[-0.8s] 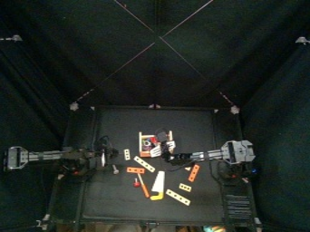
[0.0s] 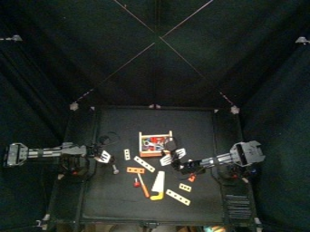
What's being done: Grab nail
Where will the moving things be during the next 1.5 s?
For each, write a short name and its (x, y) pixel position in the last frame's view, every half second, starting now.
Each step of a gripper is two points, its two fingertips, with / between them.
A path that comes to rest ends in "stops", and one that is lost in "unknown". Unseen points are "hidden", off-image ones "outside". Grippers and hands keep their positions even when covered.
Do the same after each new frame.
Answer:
left gripper: (113, 164)/(115, 160) (112, 171)/(115, 163) (113, 171)/(117, 164) (113, 171)/(117, 167)

